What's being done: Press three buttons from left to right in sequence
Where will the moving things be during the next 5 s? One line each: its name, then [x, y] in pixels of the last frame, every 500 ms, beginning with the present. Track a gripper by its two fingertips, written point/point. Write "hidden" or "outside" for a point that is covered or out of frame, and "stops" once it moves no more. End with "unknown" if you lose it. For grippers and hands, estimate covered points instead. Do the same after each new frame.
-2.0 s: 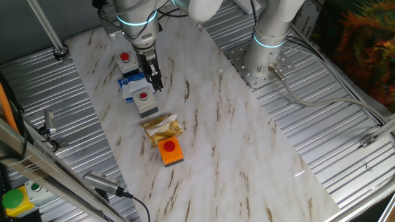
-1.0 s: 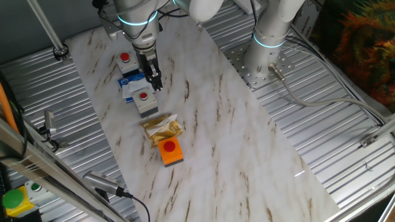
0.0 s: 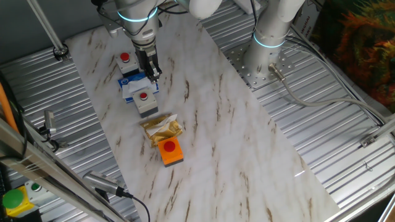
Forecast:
gripper: [153, 81]/[150, 77] [149, 75]/[147, 72] [147, 73]/[144, 69] [145, 67]/[142, 64] [140, 66]/[140, 65] [136, 62]/[136, 62] [131, 60]/[131, 60] [127, 58]/[127, 58] stops

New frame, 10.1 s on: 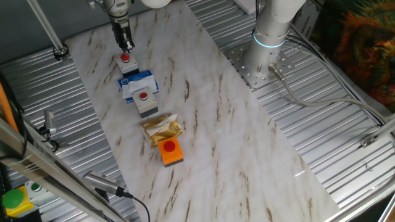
gripper: [126, 55]/[126, 55] [126, 52]/[126, 52] [126, 51]/[126, 51] [127, 55]/[127, 55] [128, 63]/[128, 63] [131, 72]/[131, 72] [137, 80]/[137, 80] stops

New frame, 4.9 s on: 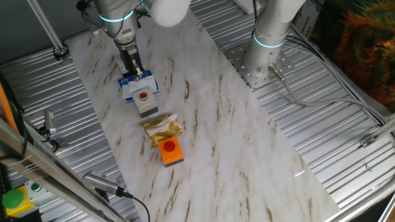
gripper: [137, 80]/[137, 80] [137, 80]/[137, 80] [139, 84]/[139, 84] [140, 89]/[140, 89] [141, 89]/[141, 89] [141, 90]/[140, 89] [142, 93]/[137, 83] stops

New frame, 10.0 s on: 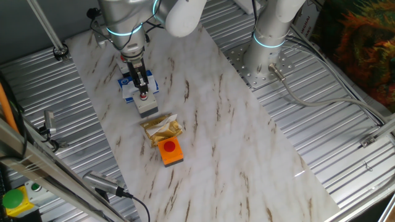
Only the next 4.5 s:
gripper: [144, 94]/[140, 86] [143, 94]/[140, 87] [143, 95]/[139, 87] [142, 95]/[139, 88] [144, 85]/[140, 77] [145, 85]/[141, 77] [147, 90]/[143, 82] [146, 88]/[144, 85] stops

